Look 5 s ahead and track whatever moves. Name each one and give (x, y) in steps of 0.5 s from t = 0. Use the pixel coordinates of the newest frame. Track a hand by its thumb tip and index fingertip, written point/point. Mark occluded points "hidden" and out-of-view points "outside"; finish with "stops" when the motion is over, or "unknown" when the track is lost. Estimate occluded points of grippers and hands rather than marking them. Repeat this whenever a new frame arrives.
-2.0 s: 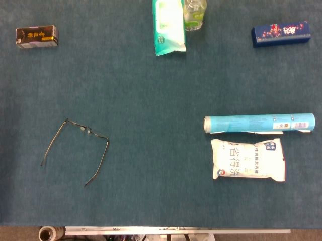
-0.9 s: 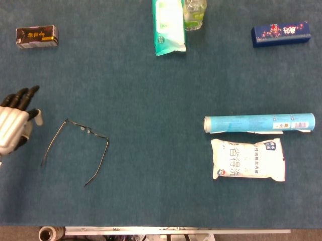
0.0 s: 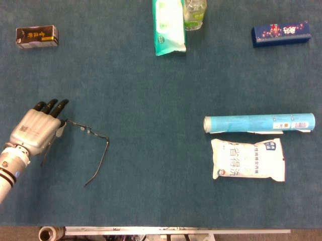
thin-framed eyeglasses: (80, 142) (80, 142) (80, 142) (80, 142) (80, 141) (80, 141) (81, 135) (85, 124) (87, 120) (91, 116) (92, 114)
five-fingered robot hand: (49, 140)/(58, 135) (60, 142)/(69, 137) (63, 138)/(72, 133) (63, 136)/(71, 132) (67, 135)/(74, 131) (70, 134)/(77, 131) (75, 131)/(82, 128) (81, 128)/(89, 123) (85, 127)/(96, 118) (72, 124)/(84, 114) (50, 126)/(65, 108)

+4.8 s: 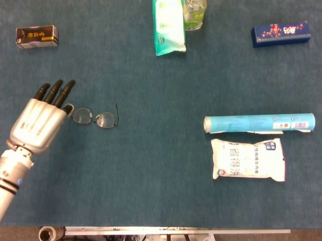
five-fingered robot hand: (55, 126)/(70, 111) (42, 126)/(57, 103) (57, 131)/(74, 94) (71, 121)/(89, 83) (56, 104)/(71, 65) (54, 97)/(69, 58) (62, 90)/(78, 57) (66, 92)/(81, 60) (71, 100)/(89, 69) (78, 110)/(96, 79) (84, 115)/(101, 85)

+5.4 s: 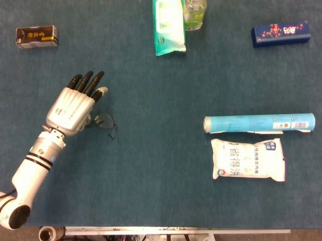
five-fingered robot hand: (89, 117)/(106, 89) (92, 119)/(109, 92) (95, 120)/(111, 94) (93, 117)/(111, 89) (92, 116)/(111, 86) (91, 115)/(111, 84) (93, 111)/(112, 82) (99, 112)/(118, 85) (103, 115)/(120, 89) (105, 118)/(121, 91) (95, 110)/(111, 81)

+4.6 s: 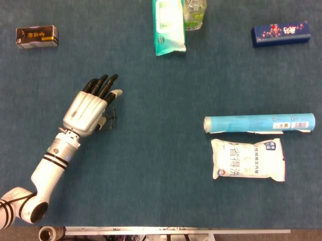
five-fingered robot hand: (105, 118)/(121, 92) (92, 107)/(108, 78) (99, 114)/(115, 82) (113, 124)/(132, 93) (114, 128)/(133, 96) (120, 129)/(139, 97) (128, 121)/(147, 90) (125, 113)/(142, 81) (114, 107)/(130, 74) (101, 100)/(114, 66) (91, 97)/(100, 63)

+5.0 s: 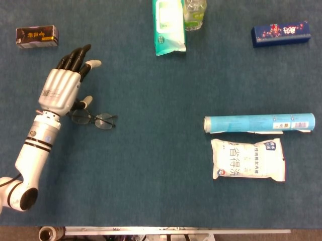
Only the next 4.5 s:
five-fingered robot hand: (91, 97)/(100, 63) (92, 102)/(101, 68) (93, 105)/(101, 72) (94, 107)/(102, 75) (95, 108)/(103, 76) (90, 104)/(99, 71) (83, 106)/(90, 73) (81, 109)/(88, 77) (81, 109)/(88, 76) (50, 113)/(61, 78)

